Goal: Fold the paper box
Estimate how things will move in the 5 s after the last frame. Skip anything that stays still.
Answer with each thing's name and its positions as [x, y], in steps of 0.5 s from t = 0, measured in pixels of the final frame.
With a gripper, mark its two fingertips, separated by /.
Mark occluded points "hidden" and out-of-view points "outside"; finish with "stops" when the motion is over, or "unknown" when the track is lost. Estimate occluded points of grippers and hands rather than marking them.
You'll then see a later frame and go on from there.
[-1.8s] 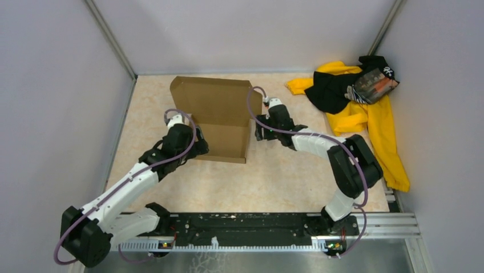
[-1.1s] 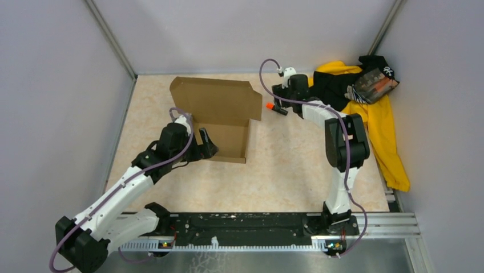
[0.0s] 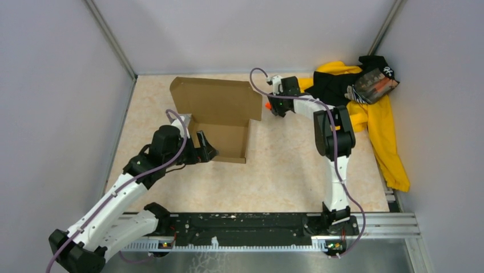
black marker with orange cap: [276, 109] [277, 118] [269, 126] [233, 131] [218, 142] [218, 148] stops
robot's left gripper: [200, 154]/[217, 152] [195, 151]/[213, 148] [186, 142]/[206, 139] [177, 145]/[197, 140] [175, 146]/[195, 142] [174, 144]/[194, 137] [172, 139]/[191, 132] [173, 136]/[192, 130] [179, 137]/[197, 130] [180, 142]/[199, 136] [179, 142]/[198, 135]
robot's right gripper: [272, 112]/[278, 109] [280, 124]/[284, 123] [266, 134]/[270, 132] [229, 130]/[233, 128] [218, 138]/[228, 130] [238, 133]/[253, 125] [243, 138]/[255, 134] [243, 139]/[255, 135] [245, 141]/[260, 138] [243, 143]/[256, 140] [247, 144]/[251, 143]

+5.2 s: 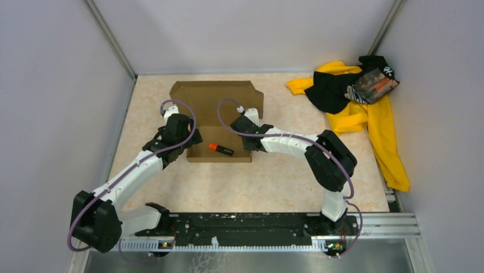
brown cardboard box: [218, 120] [234, 128] [244, 134] stops
black marker with orange cap: [222, 149] [236, 157] [246, 163] stops
robot's left gripper: [179, 141]/[197, 134] [179, 142]/[197, 135] [181, 142]/[199, 135] [183, 143]/[201, 136] [188, 121]/[207, 116] [194, 67]/[214, 66] [202, 81]/[221, 82] [181, 117]/[201, 115] [181, 125]/[201, 122] [187, 116]/[208, 115] [190, 110]/[211, 112]
robot's right gripper: [250, 144]/[253, 144] [268, 154]/[271, 153] [277, 158]/[281, 158] [272, 151]/[289, 149] [270, 136]/[295, 131] [275, 77]/[305, 72] [274, 90]/[300, 83] [287, 108]/[306, 102] [287, 108]/[307, 99] [283, 114]/[301, 104] [282, 112]/[300, 100]

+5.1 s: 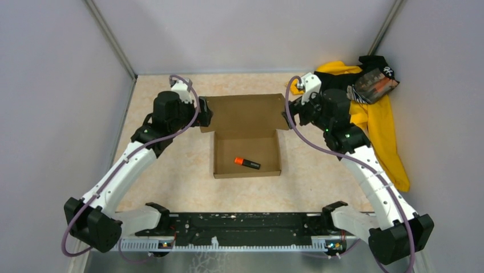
robot's left gripper: [191, 111]/[211, 112] [188, 108]/[209, 112] [184, 106]/[205, 112] [188, 102]/[206, 108] [193, 105]/[206, 110] [196, 106]/[206, 110] [198, 106]/[205, 109] [202, 105]/[205, 106] [205, 106]/[206, 106] stops
robot's right gripper: [283, 112]/[301, 100] [279, 105]/[295, 93] [278, 103]/[290, 93] [280, 106]/[289, 97] [282, 104]/[288, 98] [283, 104]/[288, 99] [283, 104]/[287, 101] [283, 105]/[285, 104] [282, 106]/[283, 105] [280, 105]/[281, 105] [279, 105]/[279, 104]

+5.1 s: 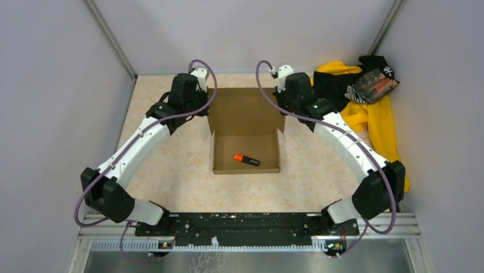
brown cardboard box: [247, 130] [248, 125] [250, 123] [251, 122] [252, 121] [253, 121] [254, 121] [255, 121] [255, 122] stops
black marker with orange cap: [247, 160] [250, 154] [252, 151] [253, 148] [253, 145] [254, 144] [255, 142] [255, 135] hidden hidden hidden
robot's left gripper: [209, 106]/[210, 106] [213, 103]/[213, 103] [217, 101]/[217, 101] [218, 99]/[218, 99] [220, 98]/[220, 98] [220, 100]/[220, 100] [222, 101]/[222, 101] [224, 106]/[225, 106] [224, 120]/[225, 120] [223, 133]/[225, 133] [219, 139]/[228, 139]
robot's right gripper: [279, 104]/[279, 104] [281, 100]/[282, 100] [283, 100]/[284, 100] [284, 98]/[284, 98] [284, 97]/[284, 97] [284, 97]/[284, 97] [285, 98]/[285, 98] [285, 103]/[286, 103] [286, 114]/[286, 114] [281, 130]/[286, 130] [279, 139]/[295, 138]

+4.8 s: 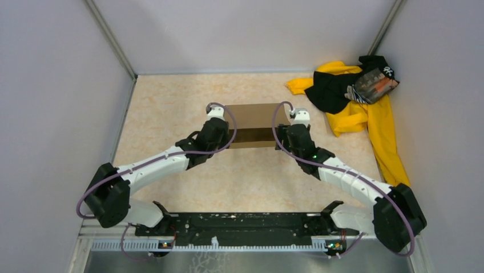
robot's left gripper: [221, 136]/[228, 137] [217, 140]/[227, 140] [207, 133]/[221, 134] [215, 113]/[235, 114] [225, 127]/[235, 127] [225, 137]/[234, 137] [225, 138]/[235, 138] [213, 130]/[232, 129] [209, 146]/[226, 147] [217, 164]/[233, 164] [216, 131]/[233, 130]
robot's right gripper: [278, 138]/[293, 137] [282, 139]/[298, 138] [285, 125]/[298, 125] [280, 116]/[284, 116] [277, 127]/[280, 127] [275, 134]/[277, 134] [275, 136]/[277, 136] [269, 127]/[289, 125] [275, 152]/[293, 150] [271, 161]/[287, 160] [270, 126]/[290, 127]

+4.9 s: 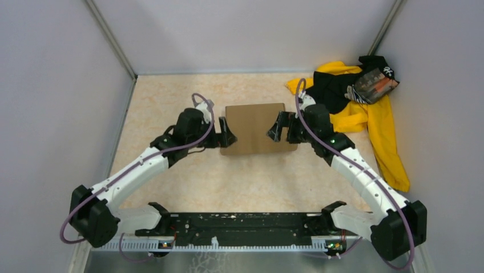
robot's left gripper: [218, 139]/[235, 138] [199, 127]/[214, 122] [209, 132]/[221, 128] [218, 136]/[229, 132] [224, 141]/[235, 138] [226, 139]/[237, 137] [227, 140]/[239, 138] [225, 138]/[237, 136] [222, 138]/[234, 138] [219, 141]/[232, 141] [219, 143]/[231, 142]
robot's right gripper: [269, 132]/[288, 133] [291, 117]/[308, 123] [285, 122]/[299, 128] [283, 122]/[295, 128] [280, 124]/[291, 130] [276, 125]/[287, 131] [277, 128]/[288, 134] [277, 127]/[289, 132] [276, 125]/[289, 130] [276, 127]/[288, 131] [276, 131]/[288, 135]

